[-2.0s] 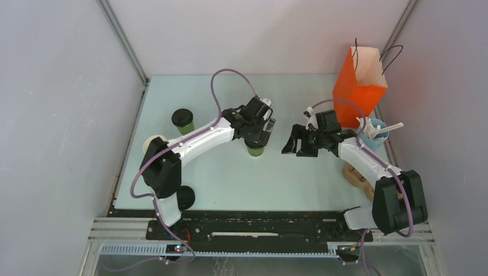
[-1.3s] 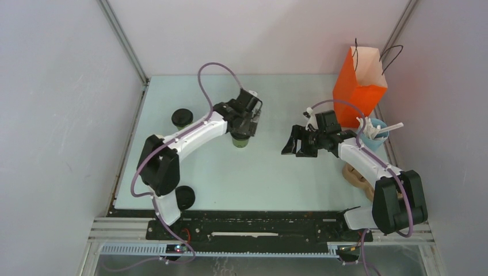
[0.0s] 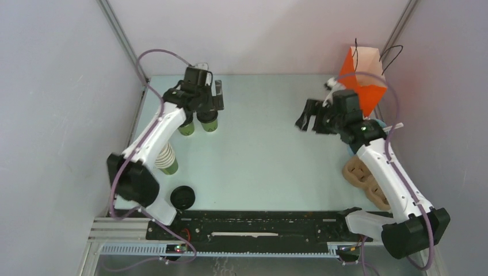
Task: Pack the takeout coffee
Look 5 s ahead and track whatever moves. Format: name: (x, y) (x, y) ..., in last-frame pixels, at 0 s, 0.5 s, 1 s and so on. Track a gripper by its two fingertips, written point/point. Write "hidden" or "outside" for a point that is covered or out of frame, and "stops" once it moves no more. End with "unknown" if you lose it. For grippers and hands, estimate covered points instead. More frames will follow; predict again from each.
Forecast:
orange paper bag: (359, 87) (357, 88) (354, 89) (303, 111) (265, 137) (249, 146) stops
robot's left gripper: (199, 107)/(221, 105) (216, 132)/(234, 138) (220, 139)/(237, 144) (214, 140)/(232, 145) (202, 142)/(220, 146) (197, 145)/(215, 149) (188, 142)/(208, 145) (191, 142)/(211, 146) stops
robot's right gripper: (298, 123)/(317, 126) (351, 63)/(371, 68) (352, 63)/(359, 64) (291, 86)/(291, 86) (254, 129)/(254, 129) (226, 131)/(245, 126) (294, 138)/(316, 130) (343, 157)/(357, 166) (347, 153)/(356, 162) (351, 159)/(356, 164) (352, 159)/(356, 163)

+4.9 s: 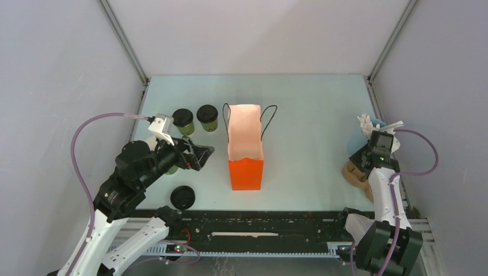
brown pulp cup carrier: (371, 185) (371, 185) (371, 185) (368, 186) (361, 185) (358, 181) (351, 174) (348, 171) (341, 169) (331, 168) (334, 164)
stack of brown pulp cup carriers: (371, 185) (371, 185) (371, 186) (368, 186) (361, 186) (358, 182) (351, 174) (348, 172) (341, 170) (331, 169) (334, 165)
robot's right gripper: (353, 159)/(356, 162) (353, 160)/(355, 162) (355, 162)/(357, 163) (354, 158)/(356, 159) (347, 162)/(348, 162) (349, 159)/(349, 159) (347, 155)/(347, 155) (346, 149)/(346, 149) (340, 148)/(340, 148) (329, 145)/(329, 145) (337, 141)/(337, 141)

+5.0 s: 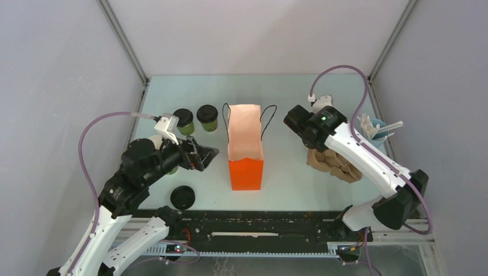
brown pulp cup carrier: (334, 164) (331, 167) (323, 131) (271, 110) (240, 119) (240, 109) (239, 107) (238, 102) (239, 100) (242, 106) (245, 111)
robot's left gripper: (200, 144)/(219, 149) (199, 144)/(218, 149) (209, 143)/(226, 147) (217, 122)/(224, 126) (228, 112)/(229, 105) (211, 124)/(216, 117) (223, 121)/(228, 115) (227, 117)/(227, 116) (222, 119)/(222, 119) (229, 126)/(229, 126) (229, 128)/(229, 128)
robot's right gripper: (337, 141)/(337, 141) (338, 141)/(338, 141) (327, 125)/(327, 125) (289, 116)/(289, 116) (245, 137)/(245, 137) (248, 129)/(248, 129) (242, 130)/(242, 130) (240, 132)/(240, 132) (259, 142)/(273, 111) (240, 126)/(245, 100) (240, 123)/(243, 102)

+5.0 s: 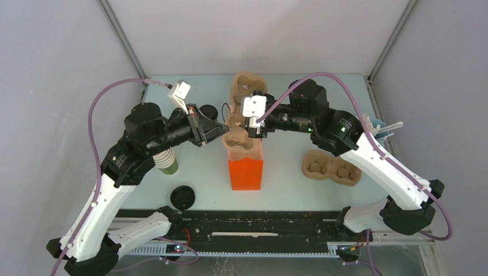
orange paper bag: (246, 147) (246, 147) (246, 147) (246, 147) (244, 143) (246, 141) (251, 142) stops
brown pulp cup carrier: (245, 111) (244, 111) (244, 111) (252, 113) (257, 119) (260, 125) (263, 130) (265, 134) (267, 135) (269, 135) (271, 128)
robot's left gripper: (229, 128)/(229, 128) (229, 128)/(229, 128) (229, 128)/(229, 128) (202, 114)/(221, 112) (227, 111)/(227, 111) (243, 113)/(243, 113) (250, 115)/(250, 115) (254, 116)/(254, 116) (254, 118)/(254, 118) stops
robot's right gripper: (240, 123)/(243, 103) (241, 118)/(243, 101) (240, 116)/(242, 104) (251, 119)/(251, 107) (252, 123)/(253, 112) (262, 131)/(264, 121) (263, 133)/(265, 126) (265, 131)/(268, 124) (263, 135)/(266, 126) (265, 137)/(267, 127) (270, 129)/(273, 119)

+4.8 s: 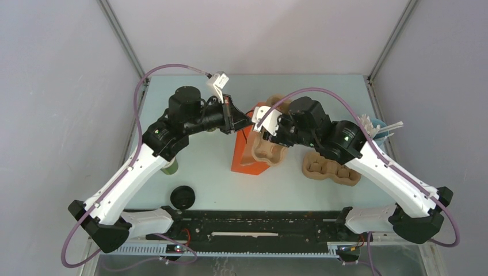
orange paper bag: (255, 140) (253, 144) (244, 153) (246, 150) (246, 148) (246, 147) (240, 145) (238, 148) (238, 158) (242, 163) (250, 165)
brown pulp cup carrier: (274, 130) (268, 124) (265, 133) (261, 142) (263, 143) (264, 142) (259, 140) (256, 140) (261, 147) (264, 153) (266, 156)
robot's right gripper: (271, 134)/(274, 123) (266, 125)/(269, 115) (262, 136)/(264, 126) (260, 145)/(262, 135) (262, 144)/(264, 135) (261, 142)/(263, 132) (260, 138)/(265, 130) (254, 137)/(259, 128) (259, 152)/(262, 143) (256, 160)/(257, 150) (257, 162)/(258, 152)

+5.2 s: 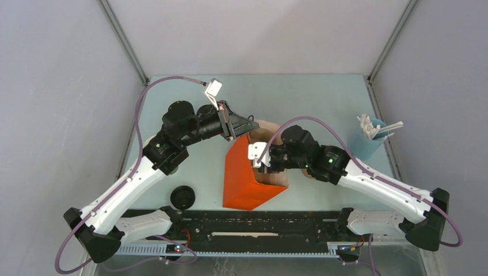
orange paper bag: (253, 166) (252, 165) (251, 164) (248, 163) (241, 163) (234, 163) (235, 155) (242, 141) (250, 134) (249, 128) (258, 131)
brown pulp cup carrier: (266, 158) (266, 158) (264, 159) (259, 160) (248, 163) (237, 166) (237, 160) (246, 147) (254, 142) (250, 136) (259, 138)
robot's left gripper: (259, 125)/(259, 125) (255, 129)/(255, 129) (253, 130)/(253, 130) (248, 131)/(248, 131) (243, 136)/(243, 136) (239, 136)/(239, 136) (210, 107)/(210, 107) (221, 117)/(221, 117) (210, 109)/(210, 109) (220, 108)/(220, 108) (224, 103)/(224, 103)
robot's right gripper: (257, 164)/(258, 154) (258, 162)/(259, 153) (256, 161)/(257, 151) (252, 163)/(257, 140) (281, 113)/(306, 105) (248, 133)/(263, 135) (258, 109)/(258, 109) (275, 119)/(275, 119) (287, 112)/(287, 112) (276, 103)/(276, 103) (269, 96)/(269, 96)

